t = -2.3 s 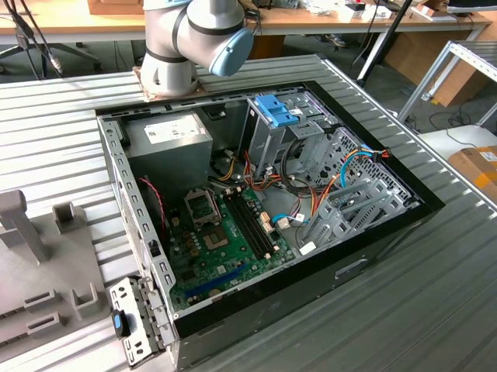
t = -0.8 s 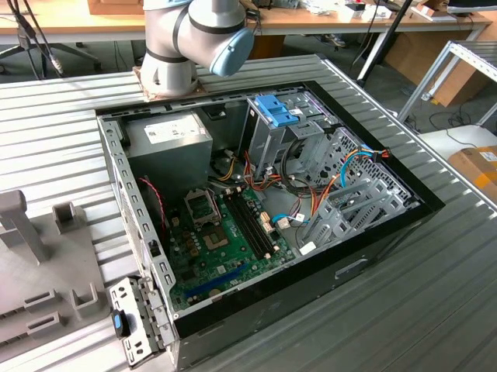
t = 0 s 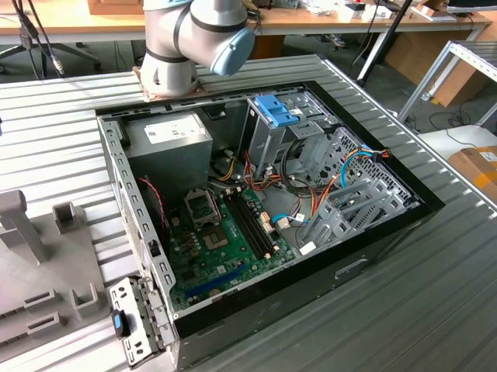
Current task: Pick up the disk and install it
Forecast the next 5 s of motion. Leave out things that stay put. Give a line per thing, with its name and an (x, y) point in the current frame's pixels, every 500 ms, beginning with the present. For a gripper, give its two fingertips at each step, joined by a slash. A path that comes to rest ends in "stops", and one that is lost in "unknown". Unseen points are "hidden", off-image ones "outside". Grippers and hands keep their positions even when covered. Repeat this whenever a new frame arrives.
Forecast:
hard disk in blue caddy: hidden (0, 70) (0, 68) (1, 66) (7, 64) (13, 62) (29, 61) (42, 60) (53, 59) (61, 58) (70, 57)
gripper: outside outside outside outside outside outside outside outside (5, 7)/(8, 22) (21, 7)/(24, 21) (24, 7)/(28, 20)

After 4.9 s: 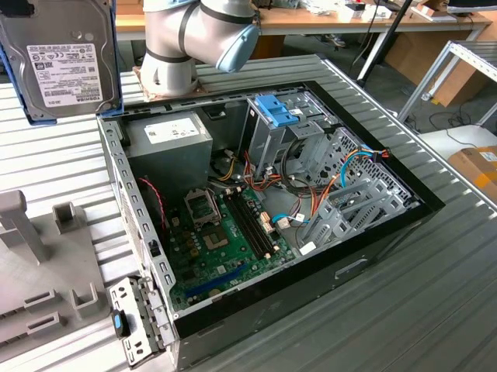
hard disk in blue caddy: (67, 57) (83, 56) (100, 55) (116, 53) (131, 52) (146, 50) (152, 50) (157, 49) (163, 49) (167, 49) (169, 48)
gripper: (23, 7)/(27, 20) (32, 6)/(36, 20) (56, 5)/(61, 19) (82, 4)/(88, 17) (101, 4)/(108, 16) (122, 3)/(129, 15) (138, 3)/(145, 15) (139, 3)/(147, 15) (139, 3)/(147, 15) (143, 3)/(150, 14) (145, 2)/(152, 14)

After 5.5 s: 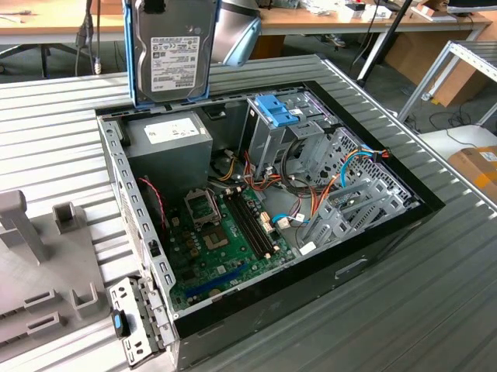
hard disk in blue caddy: (172, 48) (174, 47) (177, 47) (181, 46) (190, 45) (192, 45) (193, 45) (193, 46) (195, 47) (198, 50) (200, 52)
gripper: (148, 2)/(156, 14) (151, 2)/(159, 13) (154, 2)/(162, 13) (165, 1)/(173, 12) (171, 1)/(179, 12) (172, 1)/(180, 12) (172, 1)/(180, 12) (172, 1)/(180, 12) (174, 3)/(182, 14) (177, 6)/(186, 18) (181, 9)/(190, 20)

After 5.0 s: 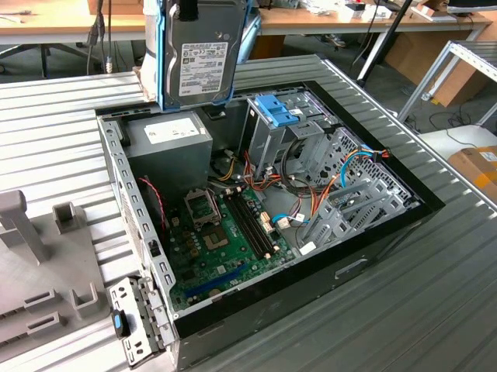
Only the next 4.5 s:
hard disk in blue caddy: (200, 52) (213, 52) (224, 52) (230, 52) (233, 52) (234, 52) (235, 52) (238, 53) stops
gripper: (181, 9)/(190, 20) (197, 9)/(206, 21) (207, 10)/(216, 21) (214, 10)/(224, 21) (218, 10)/(227, 21) (218, 10)/(228, 21) (219, 10)/(229, 21) (224, 11)/(234, 22) stops

